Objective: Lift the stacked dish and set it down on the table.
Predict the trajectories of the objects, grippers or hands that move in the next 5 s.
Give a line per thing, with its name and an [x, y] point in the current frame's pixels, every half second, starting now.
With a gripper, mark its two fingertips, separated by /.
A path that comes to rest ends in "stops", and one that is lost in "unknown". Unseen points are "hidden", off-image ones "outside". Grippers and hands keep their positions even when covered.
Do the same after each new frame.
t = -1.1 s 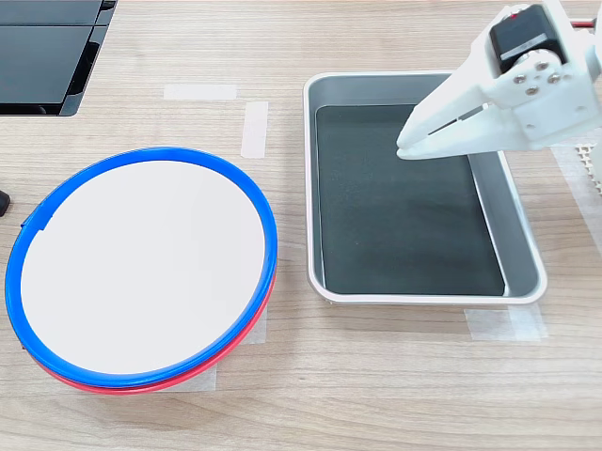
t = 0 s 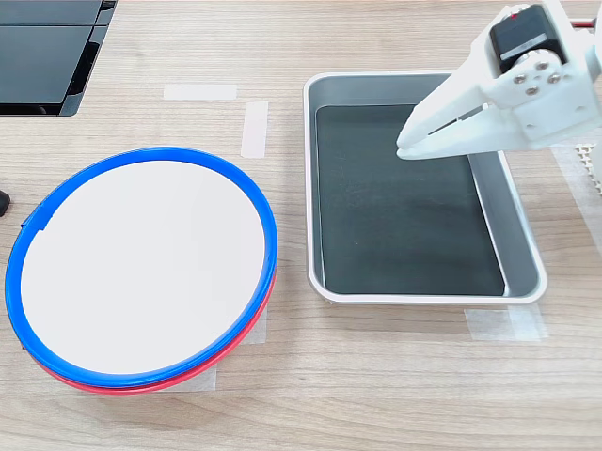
white bowl with blue rim: [141, 267] [141, 267] [141, 267] [141, 267] [141, 267] [139, 266] [130, 263] [117, 265] [119, 268] [139, 207] [164, 52]
gripper: [396, 111]/[396, 111] [397, 112]/[397, 112] [398, 107]/[398, 107] [337, 133]/[356, 137] [284, 188]/[312, 187] [251, 225]/[282, 220] [236, 232]/[265, 227] [219, 247]/[248, 242] [214, 231]/[216, 231] [212, 142]/[213, 142] [241, 27]/[242, 27]

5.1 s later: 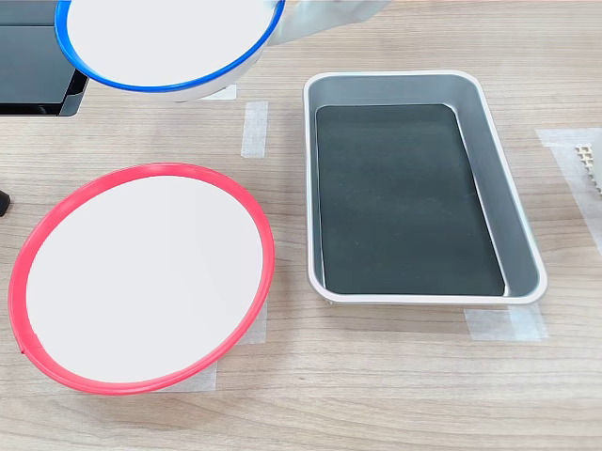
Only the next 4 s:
white bowl with blue rim: [169, 21] [185, 65] [166, 81] [173, 91] [182, 96] stops
gripper: [247, 25]/[248, 25] [254, 75]/[254, 76] [231, 88]/[232, 89] [242, 106]/[246, 108] [256, 104]/[267, 108] [316, 64]/[327, 69] [377, 91]/[377, 91] [397, 112]/[397, 112] [397, 112]/[397, 112]

